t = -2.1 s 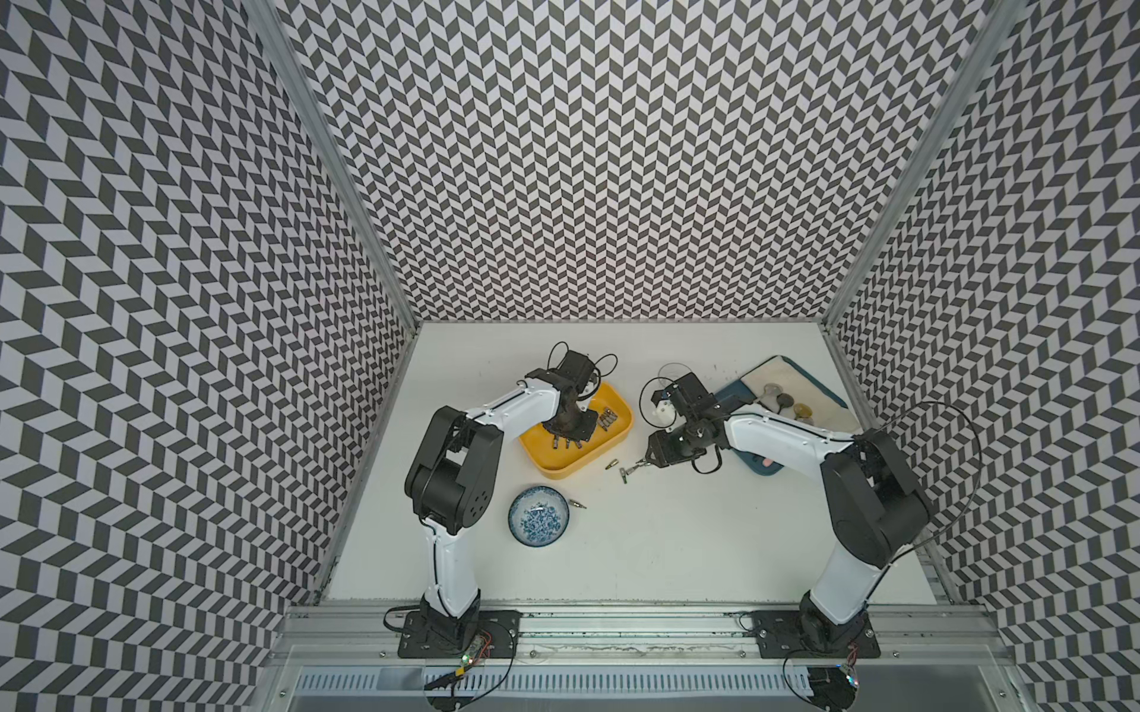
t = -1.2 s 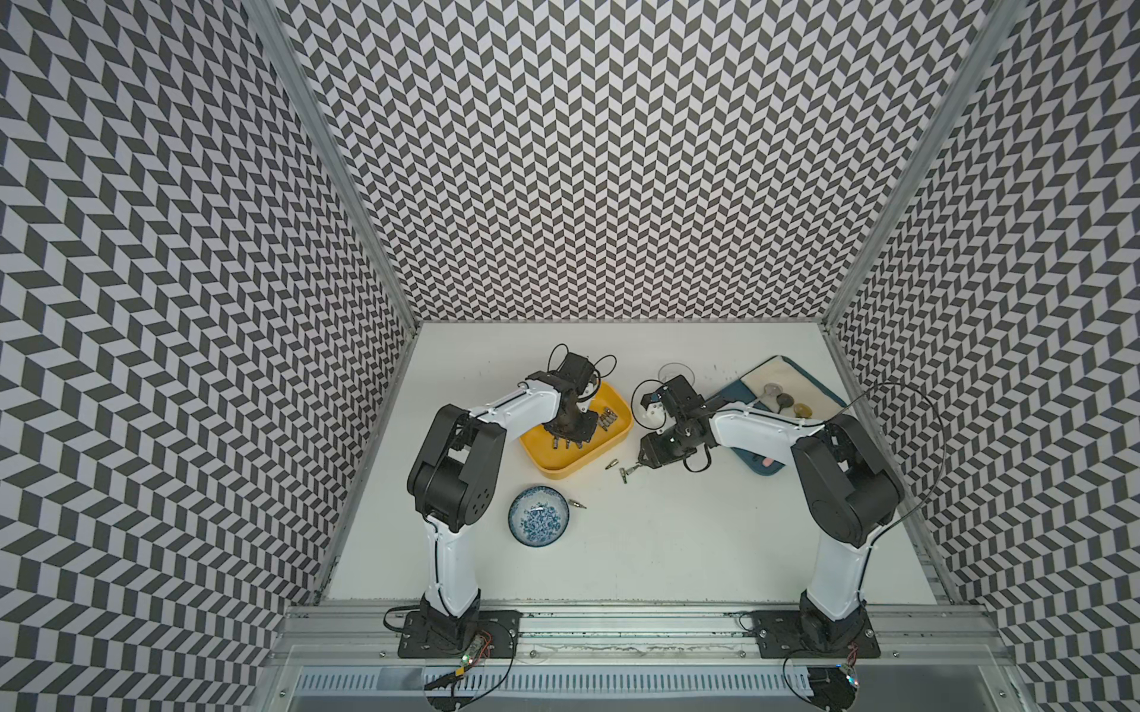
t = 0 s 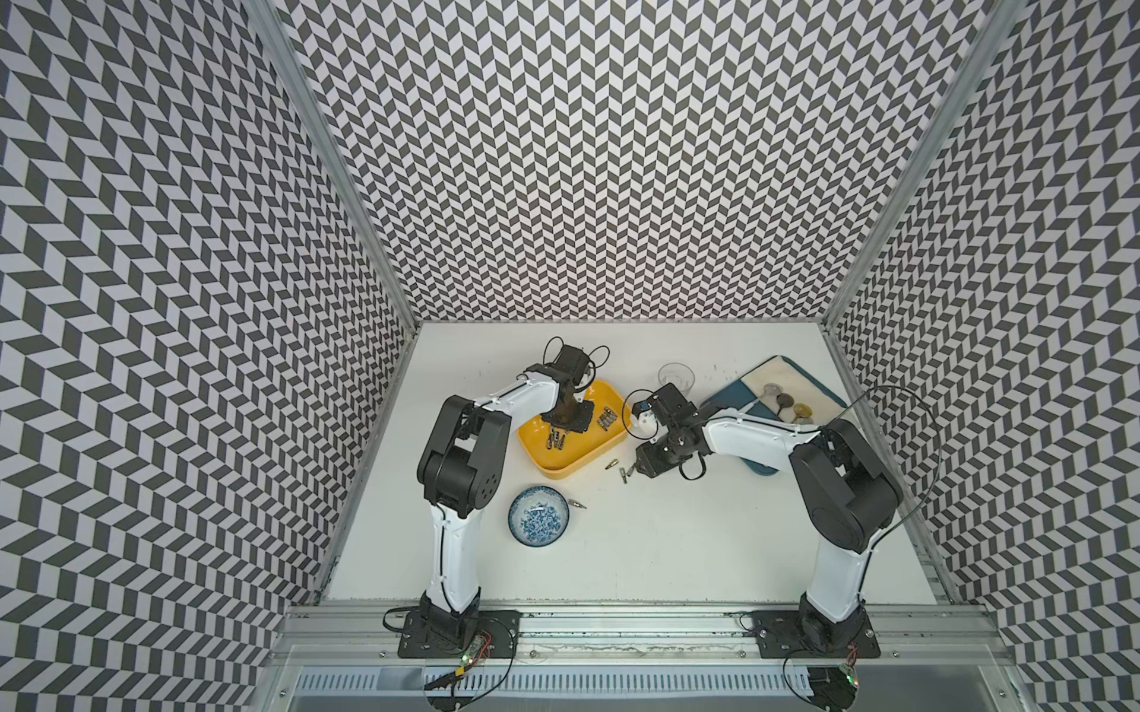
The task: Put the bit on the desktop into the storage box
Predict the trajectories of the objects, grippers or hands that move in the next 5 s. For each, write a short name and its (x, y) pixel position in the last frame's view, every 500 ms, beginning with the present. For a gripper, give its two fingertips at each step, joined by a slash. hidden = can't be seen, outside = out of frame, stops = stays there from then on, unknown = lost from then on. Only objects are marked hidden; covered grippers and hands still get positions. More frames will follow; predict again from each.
robot's left gripper: (573, 424)/(584, 426) (570, 421)/(583, 424) (564, 423)/(578, 425) (558, 433)/(573, 435) (562, 453)/(578, 455) (561, 466)/(578, 468) (566, 471)/(583, 472) (577, 480)/(593, 483) (597, 466)/(614, 469) (602, 472)/(619, 476) (604, 474)/(621, 478)
robot's right gripper: (637, 470)/(652, 463) (641, 472)/(653, 466) (648, 473)/(651, 471) (648, 460)/(652, 458) (600, 410)/(604, 408) (593, 438)/(597, 435) (592, 419)/(607, 411) (687, 423)/(709, 418) (699, 432)/(716, 431) (688, 430)/(705, 429) (680, 416)/(697, 414)

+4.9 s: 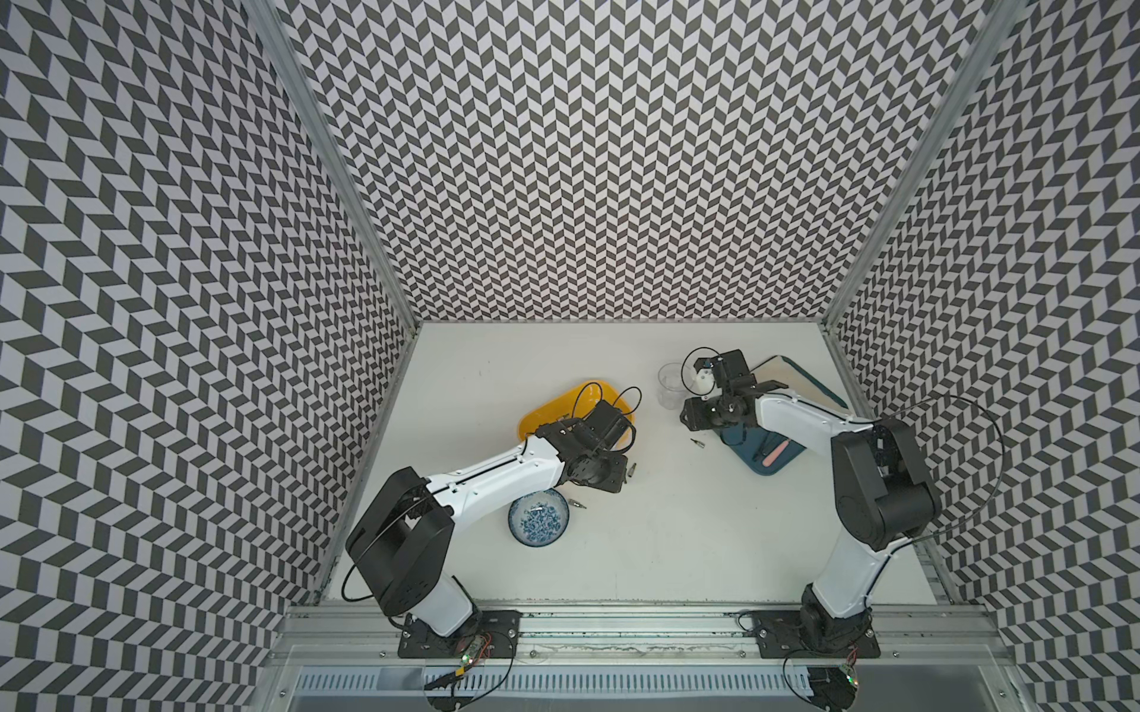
robot's right gripper: (681, 419)/(698, 417) (676, 418)/(693, 416) (676, 416)/(693, 413) (678, 415)/(695, 412) (677, 419)/(694, 415) (681, 424)/(697, 421) (686, 435)/(705, 432) (689, 441)/(705, 438) (687, 449)/(702, 446) stops

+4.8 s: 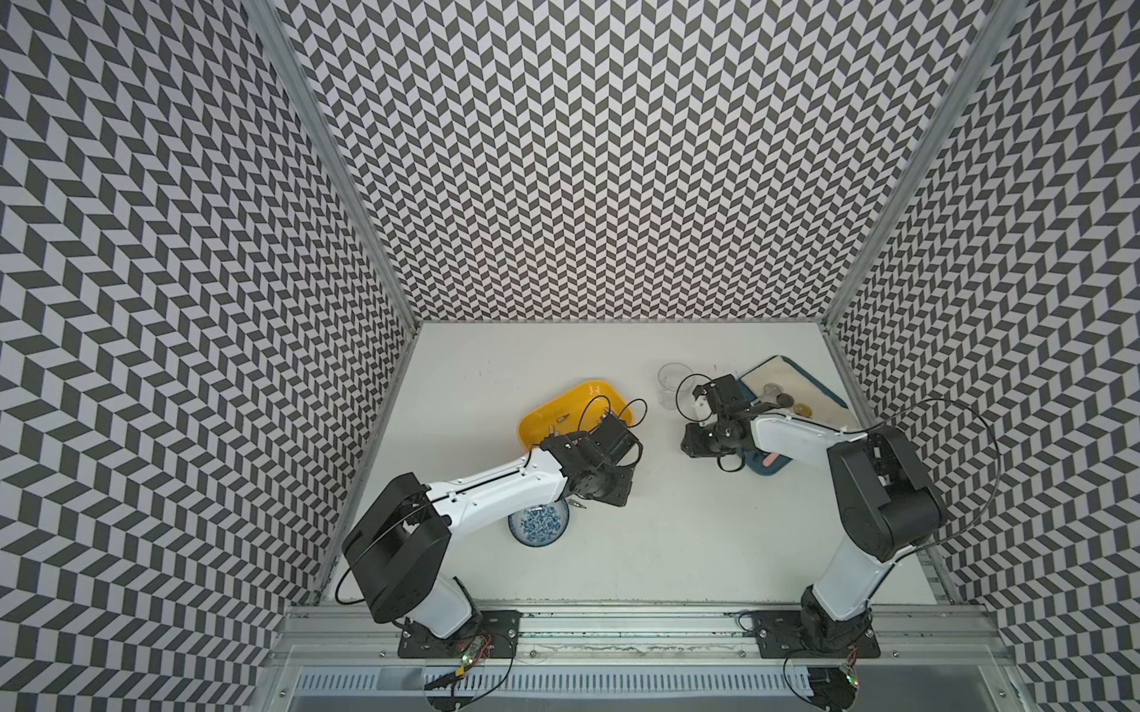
robot's left gripper: (610, 487)/(626, 491) (610, 487)/(626, 491) (615, 480)/(631, 484) (622, 470)/(639, 475) (623, 469)/(639, 474) (624, 468)/(640, 472) (624, 470)/(640, 474) (636, 462)/(652, 466) (659, 458)/(675, 462) (661, 460)/(676, 464) (669, 449)/(685, 453)
robot's right gripper: (683, 447)/(695, 447) (685, 445)/(696, 446) (688, 441)/(696, 442) (687, 442)/(695, 442) (684, 444)/(692, 443) (685, 446)/(693, 444) (686, 447)/(691, 447) (693, 441)/(697, 440) (732, 411)/(736, 412) stops

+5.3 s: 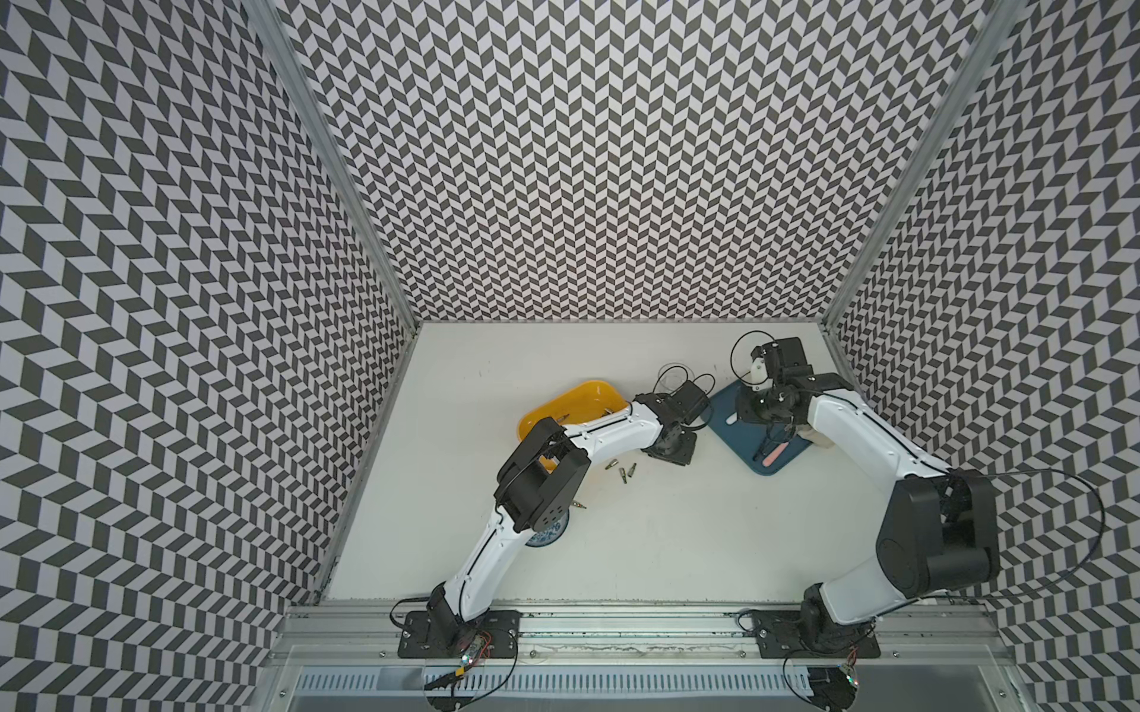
robot's left gripper: (667, 452)/(683, 456) (665, 452)/(677, 456) (663, 452)/(671, 455) (668, 451)/(671, 453) (618, 415)/(622, 416) (582, 433)/(585, 433) (576, 434)/(580, 434) (571, 430)/(582, 430) (541, 393)/(555, 392) (548, 435)/(562, 434) (564, 466)/(578, 465)
robot's right gripper: (739, 410)/(744, 411) (739, 409)/(743, 410) (739, 410)/(743, 410) (736, 410)/(741, 410) (711, 404)/(715, 404) (650, 395)/(654, 395) (641, 399)/(645, 399) (628, 406)/(632, 405) (602, 408)/(606, 407) (591, 416)/(594, 415) (591, 418)/(595, 417)

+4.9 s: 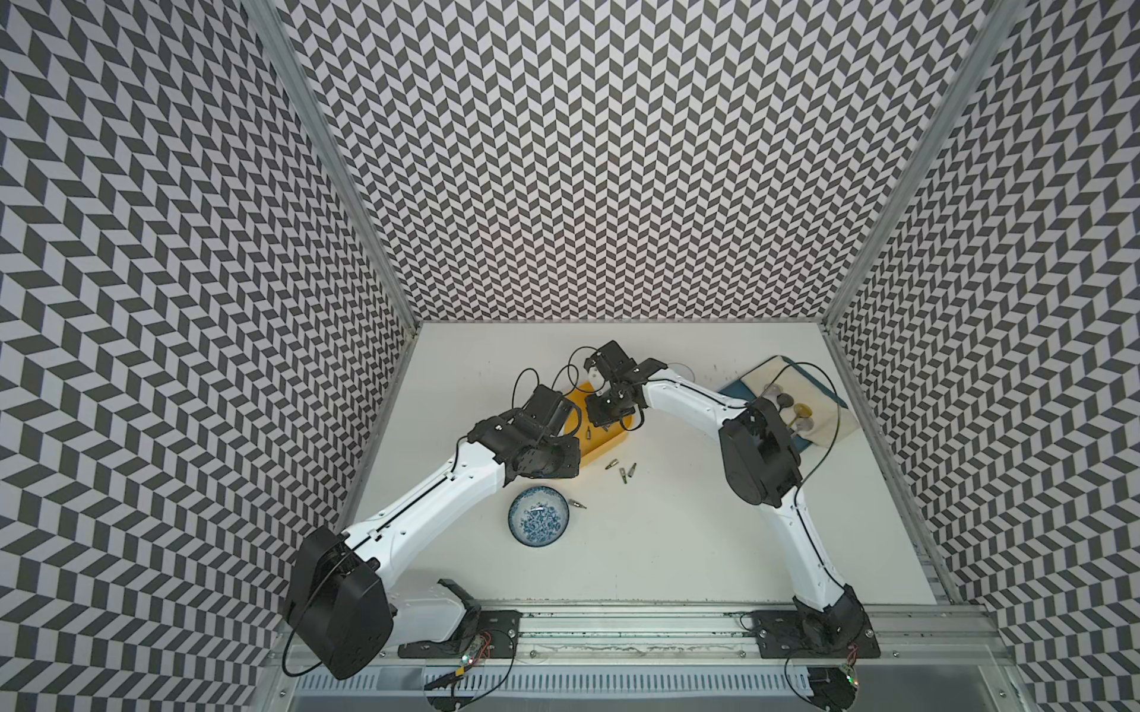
robot's left gripper: (562, 463)/(577, 462) (567, 473)/(581, 473) (571, 483)/(586, 483) (580, 494)/(596, 495) (585, 493)/(603, 495) (578, 496)/(600, 500) (572, 496)/(600, 502) (569, 495)/(597, 501) (569, 496)/(598, 503) (571, 498)/(600, 504) (575, 489)/(604, 495)
robot's right gripper: (591, 418)/(594, 417) (588, 420)/(592, 419) (583, 413)/(595, 409) (607, 381)/(622, 378) (632, 398)/(648, 395) (640, 395)/(655, 393) (644, 395)/(659, 392) (648, 398)/(663, 396) stops

